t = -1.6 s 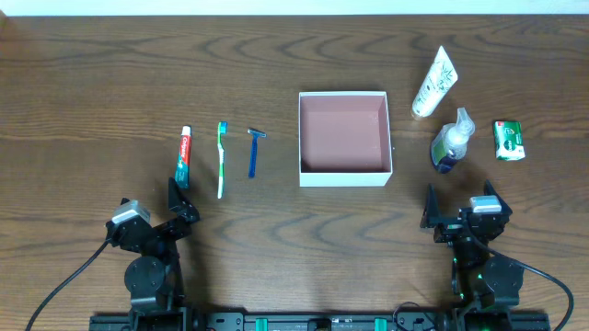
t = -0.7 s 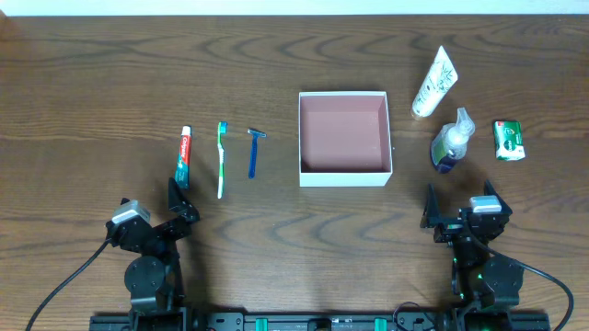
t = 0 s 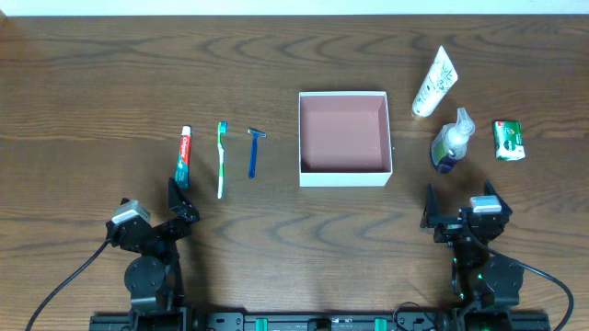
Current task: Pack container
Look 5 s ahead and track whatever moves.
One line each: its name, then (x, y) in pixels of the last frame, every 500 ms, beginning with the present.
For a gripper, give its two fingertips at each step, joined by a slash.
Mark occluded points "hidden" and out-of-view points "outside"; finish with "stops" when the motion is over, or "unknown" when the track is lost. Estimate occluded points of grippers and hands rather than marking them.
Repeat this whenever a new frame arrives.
robot's left gripper: (128, 190)/(174, 175) (128, 190)/(174, 175) (128, 190)/(174, 175) (128, 190)/(174, 175) (128, 190)/(174, 175) (128, 190)/(174, 175) (128, 190)/(174, 175) (128, 190)/(174, 175) (127, 189)/(174, 174) (99, 168)/(157, 155) (114, 87)/(174, 90)

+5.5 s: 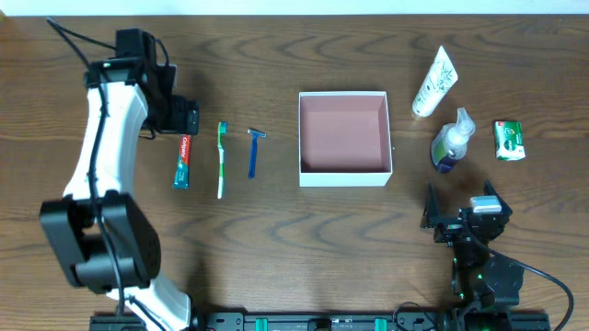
Colgate toothpaste tube: (183, 157) (183, 157) (183, 157) (183, 157) (183, 157) (183, 157) (183, 157) (183, 155) (185, 131) (238, 92) (312, 87)
robot's left gripper: (152, 110)/(197, 114) (162, 132)/(204, 129) (162, 143)/(203, 139) (164, 149)/(204, 146) (164, 148)/(204, 145) (165, 146)/(204, 144) (169, 150)/(204, 147) (182, 150)/(192, 149) (179, 130)/(181, 129) (247, 51)/(251, 52) (336, 86)/(340, 87)

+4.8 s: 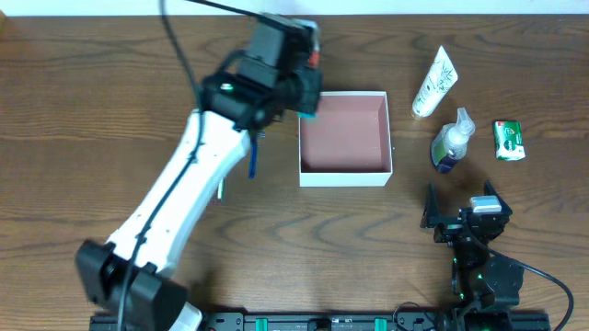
Colgate toothpaste tube: (311, 78) (314, 99) (318, 120) (321, 142) stops
blue razor: (254, 151) hidden hidden hidden (254, 151) (254, 151) (254, 151) (253, 151) (253, 152) (268, 90) (315, 76)
robot's left gripper: (321, 70)/(325, 71) (341, 118)/(345, 119) (326, 121)/(333, 121) (327, 108)/(341, 109) (239, 87)/(257, 87) (255, 128)/(270, 130) (250, 141)/(265, 142) (253, 147)/(267, 148) (258, 150)/(264, 151) (268, 98)/(269, 98) (341, 74)/(342, 75)

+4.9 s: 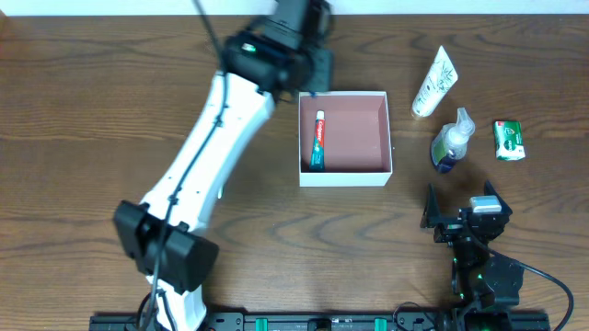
blue razor: (315, 67) (318, 112) (314, 126) (311, 135) stops
green and white toothbrush: (221, 159) (221, 159) (221, 159) hidden (221, 159) (221, 159) (221, 159) (222, 159) (224, 138) (262, 97) (318, 91)
robot's left gripper: (328, 60)/(330, 61) (331, 108)/(333, 109) (325, 113)/(330, 113) (319, 109)/(332, 111) (233, 91)/(252, 91) (218, 139)/(233, 136) (222, 159)/(237, 157) (224, 162)/(237, 161) (230, 155)/(231, 155) (260, 64)/(261, 64) (333, 96)/(335, 96)

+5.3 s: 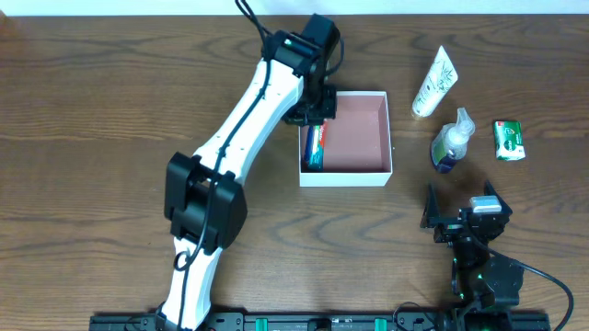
green and white toothbrush: (319, 109) (318, 119) (317, 131) (318, 131) (319, 128) (325, 132) (331, 137) (336, 141) stops
robot's left gripper: (329, 114)/(330, 114) (325, 122)/(327, 122) (324, 136)/(326, 136) (324, 135)/(328, 135) (325, 134)/(328, 135) (326, 128)/(329, 129) (321, 121)/(335, 125) (241, 36)/(289, 39) (94, 29)/(145, 13) (78, 33)/(129, 15) (78, 33)/(129, 15)
robot's right gripper: (432, 186)/(484, 182) (432, 185)/(484, 182) (432, 186)/(484, 182) (432, 186)/(484, 182) (432, 186)/(484, 182) (432, 185)/(484, 182) (432, 186)/(484, 182) (432, 185)/(484, 182) (432, 185)/(484, 182) (437, 179)/(492, 175) (488, 169)/(563, 176)

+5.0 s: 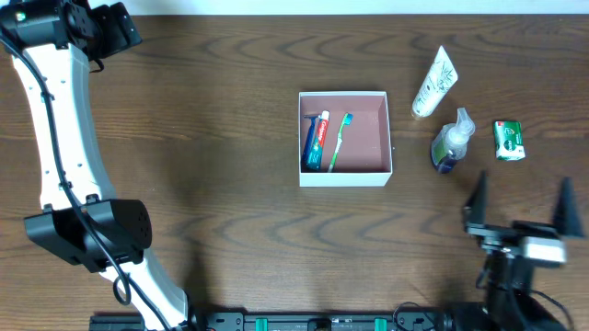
green and white soap pack: (509, 140) (509, 140) (509, 140) (509, 140) (509, 140) (509, 140) (509, 140) (505, 139) (520, 92) (459, 68) (365, 77)
robot's right gripper: (488, 169)/(563, 176) (549, 153)/outside outside (565, 127)/outside (515, 108)/(562, 108) (505, 116)/(549, 114) (489, 139)/(530, 138) (489, 145)/(515, 144) (522, 109)/(542, 109) (427, 46)/(447, 41) (350, 86)/(371, 84)

